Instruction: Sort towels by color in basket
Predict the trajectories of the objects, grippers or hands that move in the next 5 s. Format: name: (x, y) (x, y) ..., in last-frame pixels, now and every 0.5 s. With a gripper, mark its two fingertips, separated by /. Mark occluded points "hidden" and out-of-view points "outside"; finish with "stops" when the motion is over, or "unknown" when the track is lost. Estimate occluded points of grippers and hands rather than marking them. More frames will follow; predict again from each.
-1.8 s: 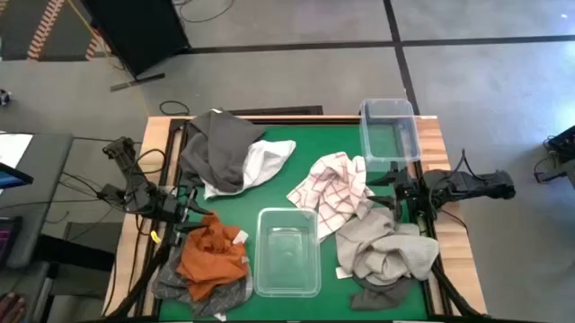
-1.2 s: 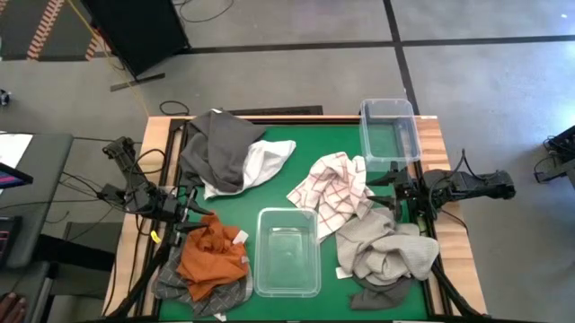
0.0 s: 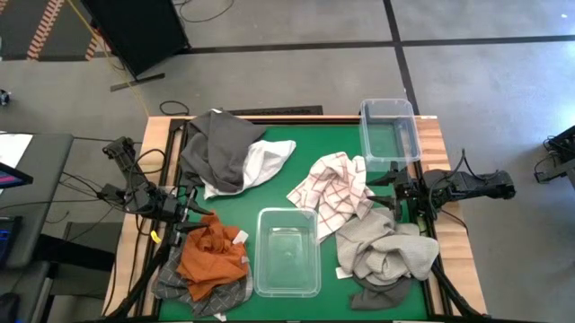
robot's left gripper: (212, 216)/(210, 225) (212, 216)/(210, 225) (212, 216)/(210, 225) (212, 216)/(210, 225) (212, 216)/(210, 225) (212, 216)/(210, 225) (212, 216)/(210, 225) (212, 216)/(209, 225) (209, 197)/(209, 207) (206, 170)/(211, 185) (219, 154)/(228, 169)

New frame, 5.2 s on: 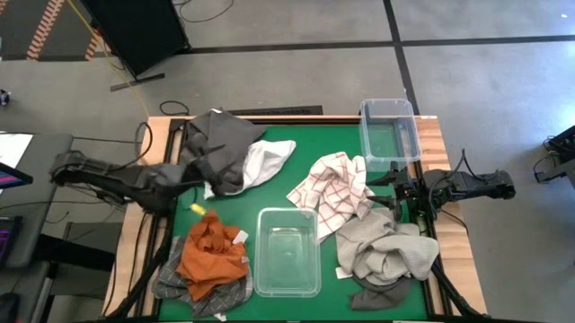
dark gray towel: (218, 150) (218, 150) (218, 150) (219, 152) (234, 148) (237, 140) (233, 138) (233, 132) (235, 136) (244, 158) (259, 189)
white towel: (249, 167) (249, 167) (249, 167) (250, 168) (256, 163) (258, 162) (258, 167) (257, 167) (257, 167) (260, 168) (264, 171)
robot's left gripper: (227, 146)/(235, 161) (227, 140)/(234, 153) (230, 148)/(235, 158) (232, 154)/(233, 155) (242, 142)/(242, 142) (231, 127)/(232, 128) (233, 127)/(233, 127) (226, 110)/(228, 113) (227, 116)/(228, 119) (236, 118)/(237, 118) (252, 167)/(252, 167)

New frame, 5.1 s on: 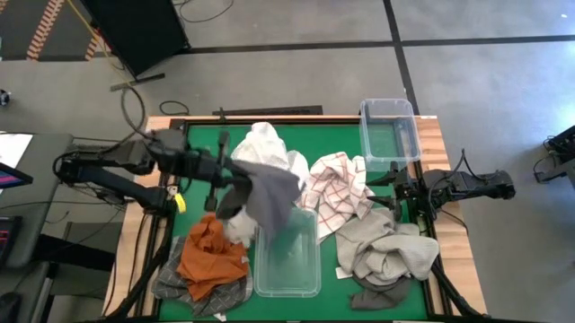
dark gray towel: (262, 195) (275, 219) (277, 218) (277, 221) (277, 222) (278, 223) (280, 224) (281, 227) (277, 233) (277, 239) (278, 243)
robot's left gripper: (257, 178)/(257, 179) (287, 235)/(287, 235) (291, 239)/(285, 249) (269, 197)/(263, 217) (255, 189)/(250, 207) (261, 196)/(255, 211) (259, 201)/(258, 202) (262, 197)/(262, 197) (276, 232)/(276, 233) (285, 268)/(284, 269) (287, 265)/(285, 267)

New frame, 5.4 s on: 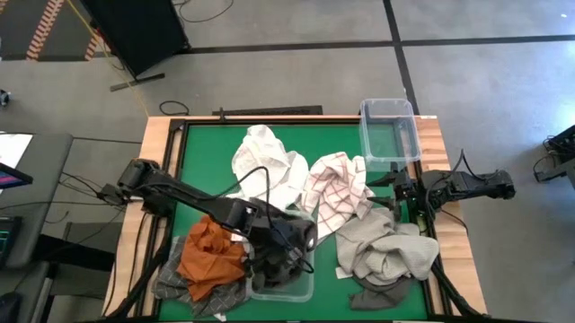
dark gray towel: (279, 247) (270, 244) (262, 241) (260, 236) (261, 229) (261, 226) (255, 231) (254, 239) (266, 226) stops
clear plastic basket: (282, 255) (269, 251) (255, 247) (254, 241) (262, 235) (264, 232) (258, 235) (258, 242) (271, 232) stops
orange towel: (212, 255) (208, 254) (204, 253) stops
robot's left gripper: (288, 261)/(277, 271) (275, 244)/(264, 256) (268, 241)/(259, 253) (262, 242)/(253, 253) (263, 234)/(255, 246) (269, 235)/(260, 247) (263, 241)/(251, 255) (261, 250)/(249, 263) (278, 228)/(271, 244) (274, 232)/(265, 246) (279, 236)/(270, 249)

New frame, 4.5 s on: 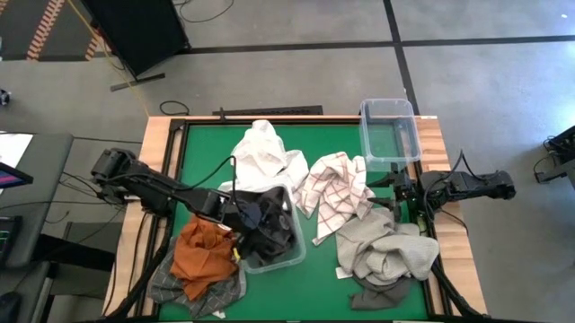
dark gray towel: (264, 223) (265, 225) (265, 238) (270, 235) (271, 234) (267, 242) (263, 249) (263, 237) stops
clear plastic basket: (269, 228) (270, 230) (268, 241) (272, 238) (274, 237) (271, 244) (267, 251) (266, 239) stops
robot's left gripper: (274, 232)/(265, 246) (279, 236)/(270, 249) (279, 243)/(266, 261) (280, 231)/(271, 250) (281, 239)/(269, 258) (277, 255)/(259, 269) (274, 257)/(262, 267) (272, 241)/(265, 250) (265, 246)/(265, 247) (266, 254)/(266, 254) (245, 272)/(245, 272)

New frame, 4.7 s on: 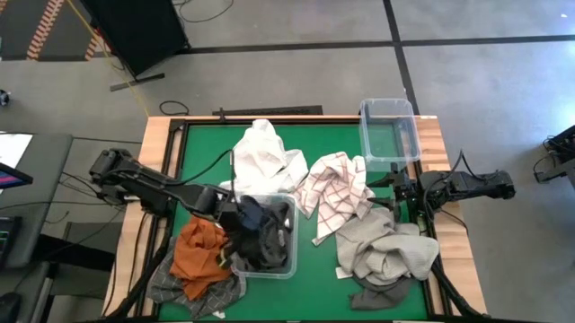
dark gray towel: (263, 234) (263, 234) (264, 233) (265, 228) (267, 218) stops
clear plastic basket: (265, 236) (265, 236) (265, 235) (267, 229) (270, 219) stops
orange towel: (202, 254) (202, 254) (202, 254) (202, 254) (202, 254) (203, 254) (205, 253) (212, 250) (220, 247) (236, 229) (244, 222)
robot's left gripper: (260, 264)/(260, 264) (242, 273)/(240, 276) (243, 268)/(234, 280) (252, 258)/(247, 264) (257, 257)/(250, 266) (244, 252)/(233, 269) (207, 253)/(202, 271) (202, 252)/(201, 255) (217, 249)/(217, 250) (250, 217)/(250, 217) (263, 208)/(263, 209)

